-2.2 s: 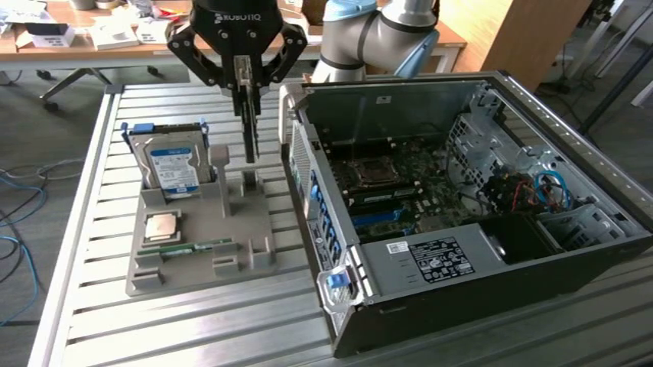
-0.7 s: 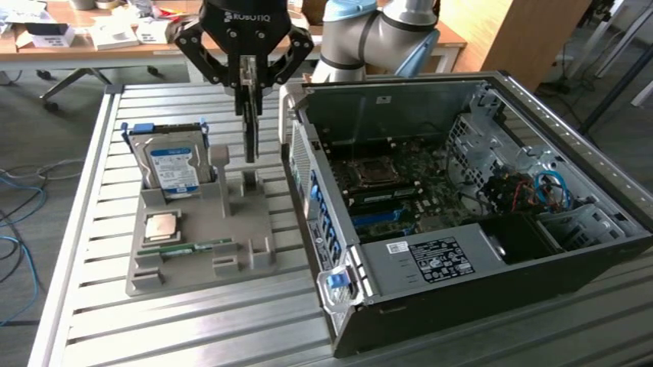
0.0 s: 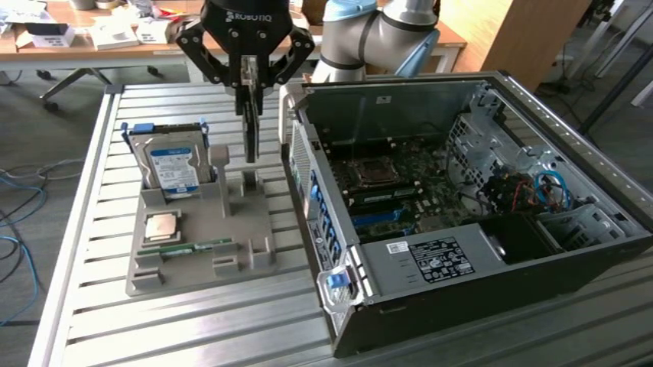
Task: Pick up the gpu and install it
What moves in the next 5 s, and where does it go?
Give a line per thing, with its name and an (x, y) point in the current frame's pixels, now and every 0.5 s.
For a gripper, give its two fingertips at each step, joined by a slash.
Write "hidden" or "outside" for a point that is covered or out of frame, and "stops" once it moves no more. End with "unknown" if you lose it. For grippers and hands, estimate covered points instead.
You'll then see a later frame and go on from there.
graphics card: (250, 116) (251, 116) (251, 116) (251, 114) (252, 114) (255, 113) (264, 113) (272, 112) (281, 112) (291, 111) (300, 111)
gripper: (256, 112)/(242, 112) (256, 112)/(242, 112) (256, 112)/(242, 112) (256, 109)/(242, 109) (256, 109)/(242, 109) (260, 108)/(246, 109) (268, 108)/(253, 108) (277, 107)/(263, 107) (286, 106)/(273, 106) (296, 105)/(283, 105) (305, 104)/(292, 105)

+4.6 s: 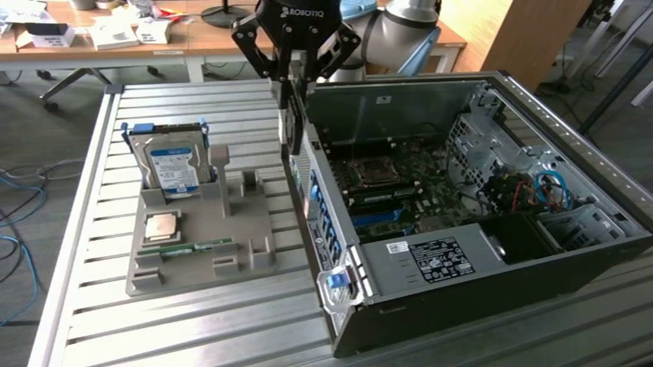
graphics card: (293, 111) (302, 110) (310, 110) (318, 110) (325, 109) (333, 109) (340, 108) (348, 107) (355, 107) (362, 106) (368, 105)
gripper: (298, 105)/(285, 105) (307, 104)/(293, 104) (315, 103)/(302, 104) (323, 103)/(310, 103) (330, 102)/(318, 102) (337, 102)/(325, 102) (344, 101)/(332, 101) (352, 100)/(339, 101) (358, 100)/(346, 100) (366, 99)/(354, 99) (373, 99)/(361, 99)

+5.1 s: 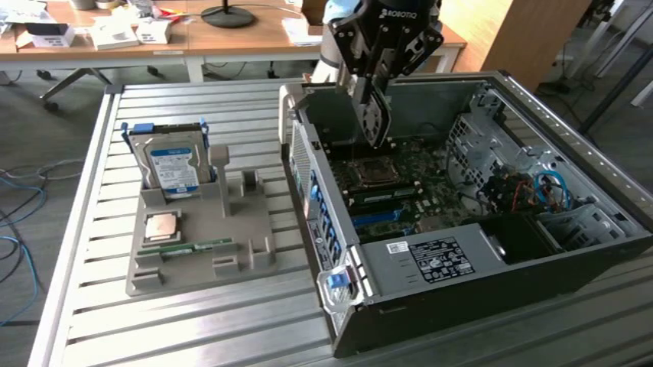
graphics card: (369, 105) (376, 104) (381, 104) (384, 103) (387, 103) (389, 103) (391, 103) (392, 103) (396, 102) (401, 102) (407, 101)
gripper: (374, 98)/(362, 99) (380, 98)/(368, 98) (386, 97)/(375, 98) (392, 97)/(381, 97) (393, 97)/(382, 97) (395, 97)/(384, 97) (396, 97)/(384, 97) (397, 97)/(386, 97) (402, 96)/(391, 96) (406, 96)/(395, 96) (414, 95)/(402, 95)

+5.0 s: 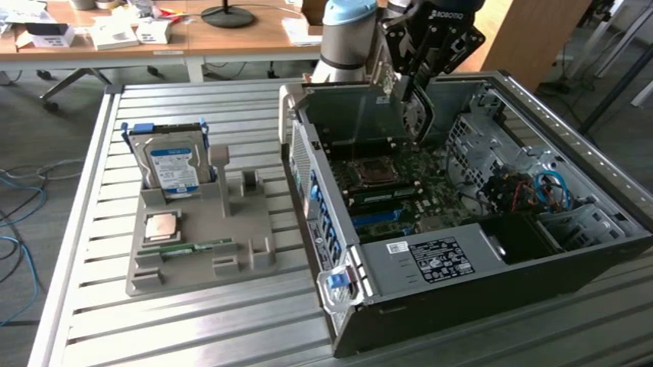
graphics card: (407, 101) (413, 100) (420, 100) (426, 99) (432, 98) (438, 97) (444, 96) (449, 96) (455, 95) (459, 95) (460, 95)
gripper: (414, 95)/(402, 95) (420, 94)/(409, 95) (427, 94)/(416, 94) (434, 93)/(424, 93) (439, 93)/(429, 93) (445, 92)/(435, 93) (451, 92)/(441, 92) (455, 92)/(445, 92) (464, 91)/(454, 91) stops

